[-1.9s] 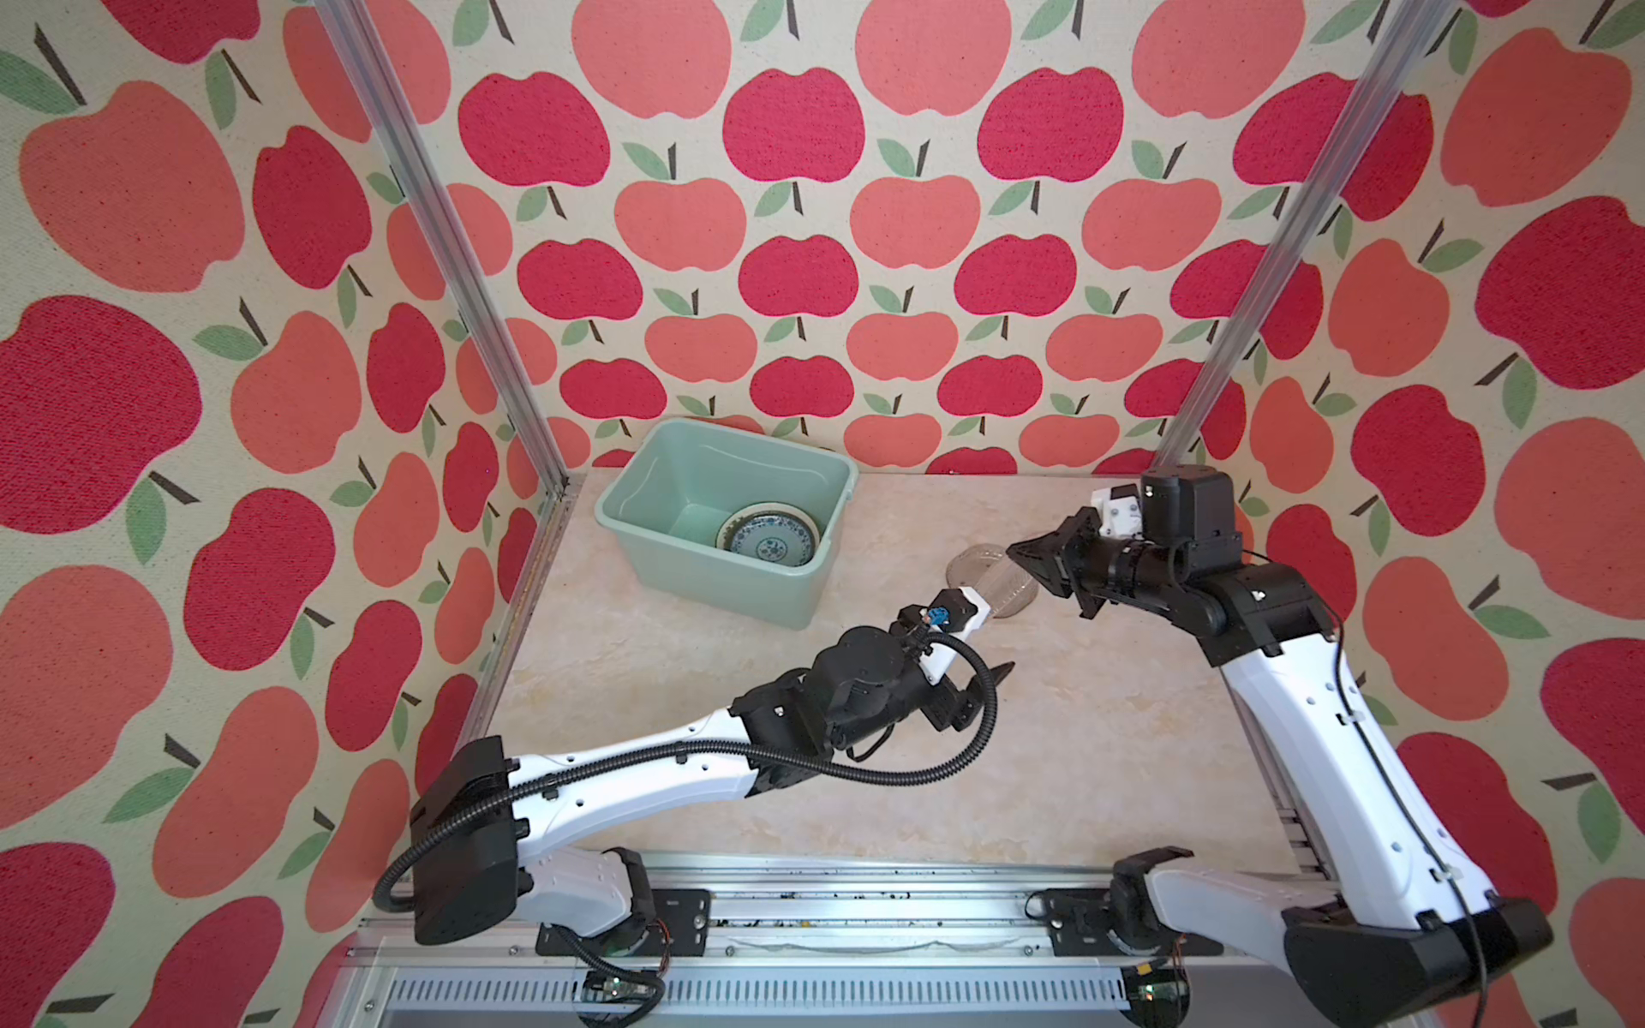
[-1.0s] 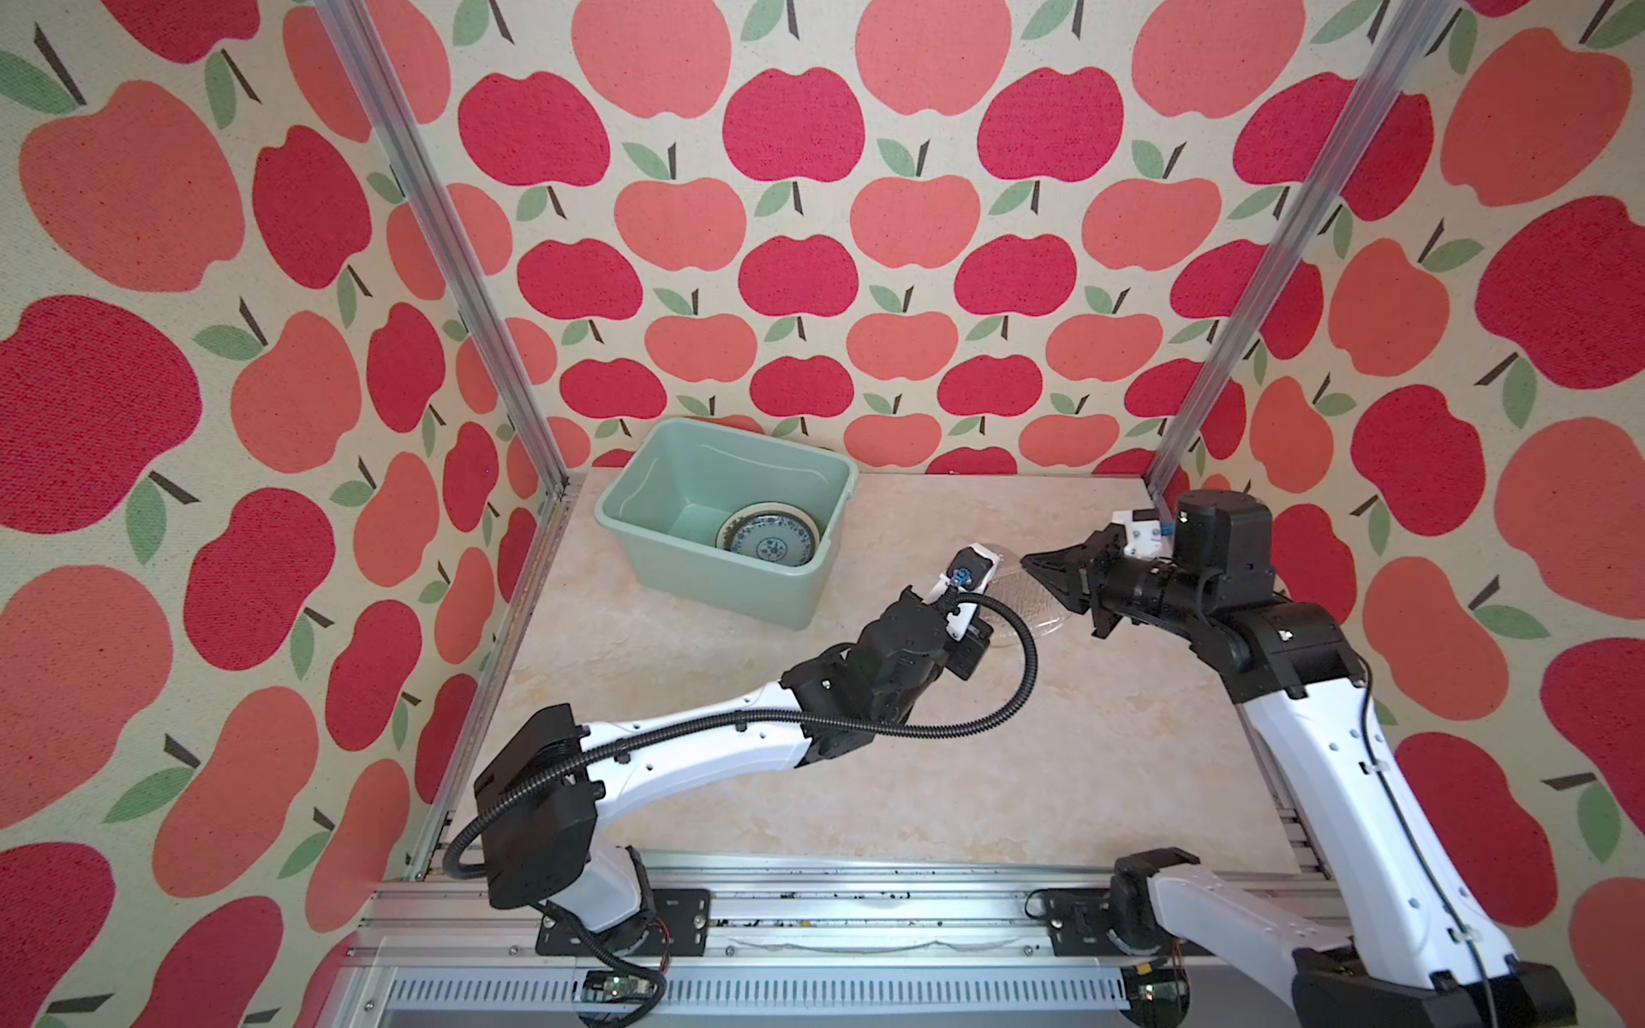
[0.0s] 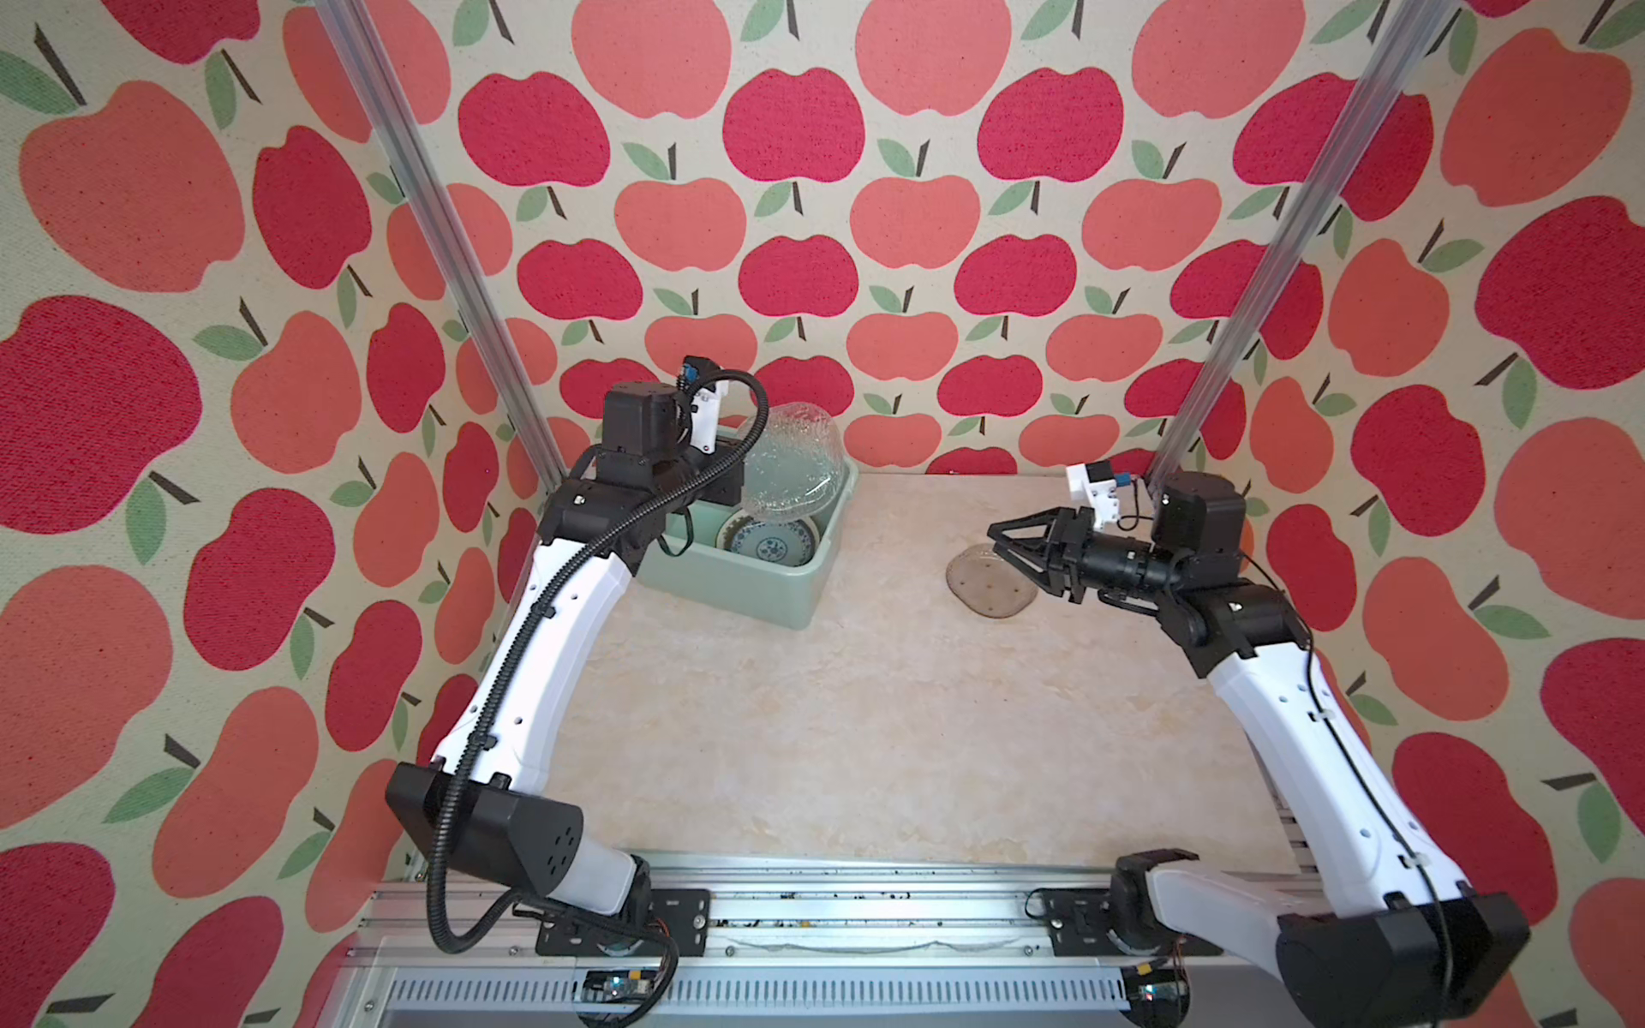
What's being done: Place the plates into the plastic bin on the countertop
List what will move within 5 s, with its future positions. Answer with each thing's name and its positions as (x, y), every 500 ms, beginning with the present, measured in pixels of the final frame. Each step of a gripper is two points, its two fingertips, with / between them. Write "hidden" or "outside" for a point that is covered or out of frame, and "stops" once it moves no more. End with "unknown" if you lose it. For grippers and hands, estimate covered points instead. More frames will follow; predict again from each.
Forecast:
clear glass plate: (789, 463) (761, 480) (752, 496) (759, 511) (765, 526) (769, 533) (769, 535) (769, 535) (769, 535) hidden hidden
brown tinted glass plate: (990, 581) (990, 581) (990, 581) (990, 581) (990, 581) (990, 581) (990, 581) (989, 581) (984, 583) (967, 592) (939, 608)
left gripper: (750, 481)/(748, 468) (726, 479)/(725, 469) (723, 486)/(722, 479) (739, 502)/(736, 495) (755, 518)/(750, 510) (763, 528)/(757, 518) (767, 532)/(760, 516) (760, 505)/(756, 490) (757, 480)/(757, 462) (786, 508)/(790, 490) (843, 584)/(850, 566)
right gripper: (987, 529)/(995, 547) (945, 563)/(954, 579) (939, 578)/(951, 594) (965, 577)/(980, 595) (990, 576)/(1008, 596) (1002, 584)/(1021, 607) (1012, 591)/(1032, 614) (1009, 592)/(1025, 611) (1017, 595)/(1024, 606) (1007, 601)/(1010, 609) (983, 611)/(985, 618)

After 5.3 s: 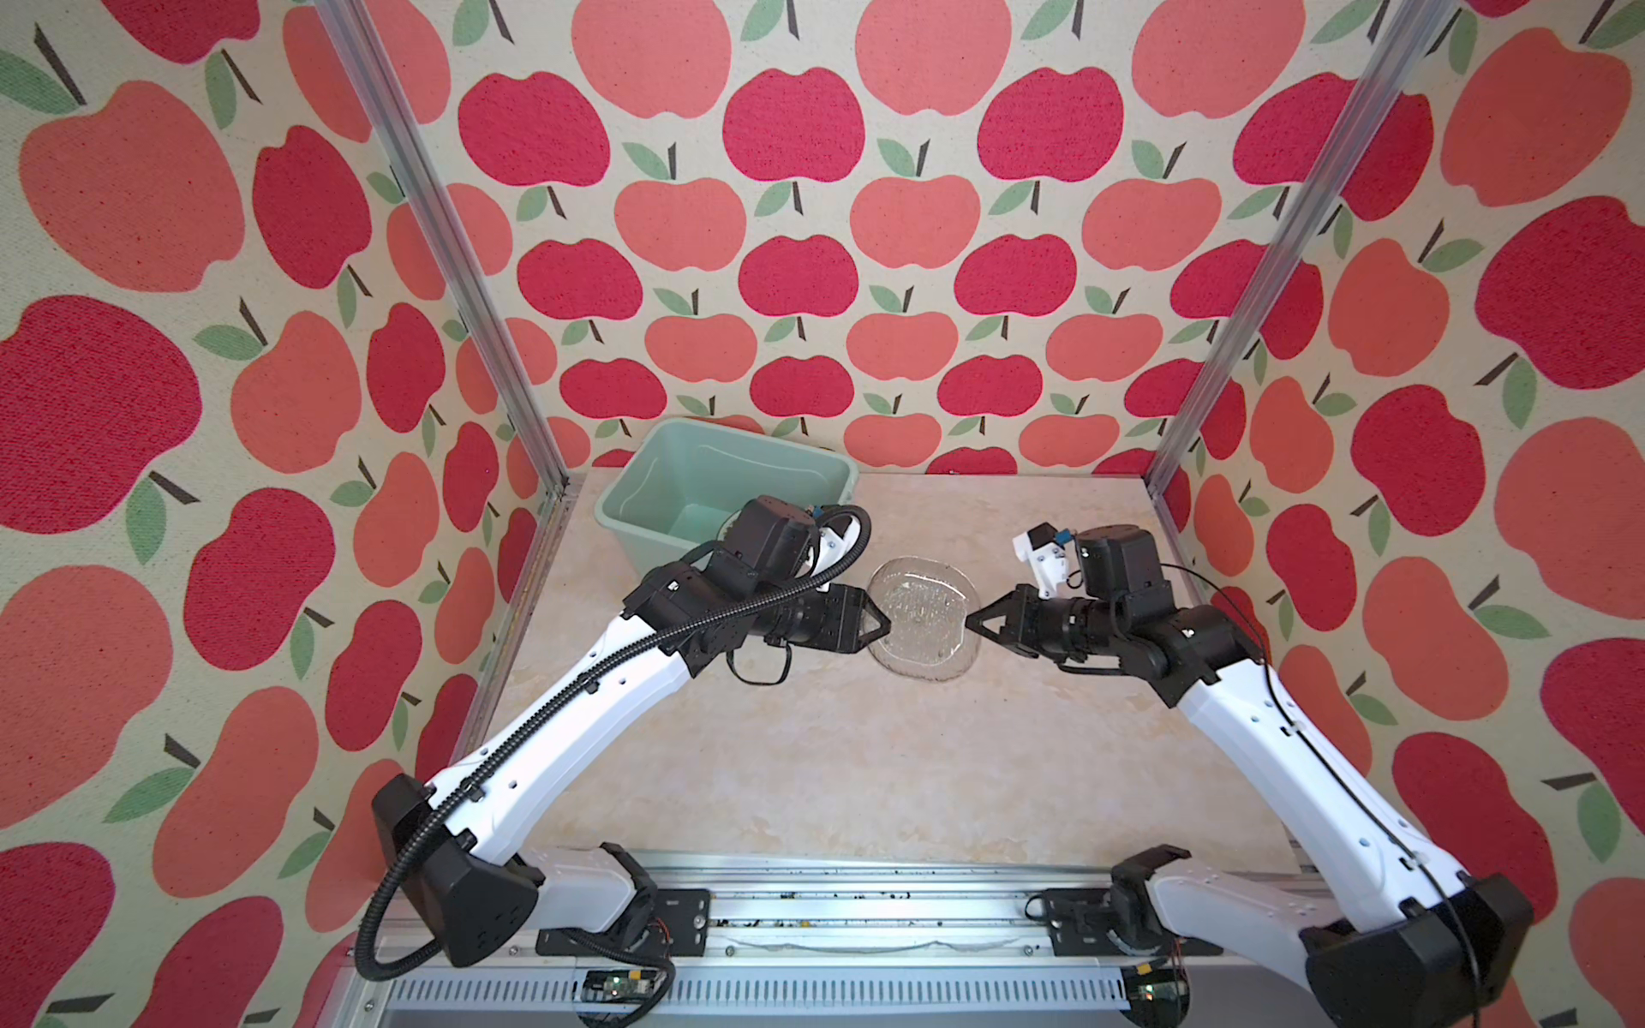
brown tinted glass plate: (920, 619) (915, 606) (896, 581) (792, 489) (769, 511) (773, 530) stops
left gripper: (882, 635)/(889, 617) (869, 617)/(871, 602) (846, 589)/(843, 577) (749, 497)/(747, 486) (732, 513)/(731, 503) (743, 530)/(741, 520) (745, 534)/(743, 520) (743, 514)/(743, 492) (732, 504)/(732, 473) (688, 597)/(678, 564) (653, 671)/(635, 637)
right gripper: (966, 617)/(969, 625) (965, 607)/(968, 615) (966, 598)/(969, 606) (979, 594)/(986, 604) (967, 606)/(981, 618) (962, 607)/(979, 620) (961, 603)/(978, 616) (978, 577)/(995, 598) (1005, 555)/(1024, 586) (1034, 603)/(1042, 637) (1056, 642)/(1056, 678)

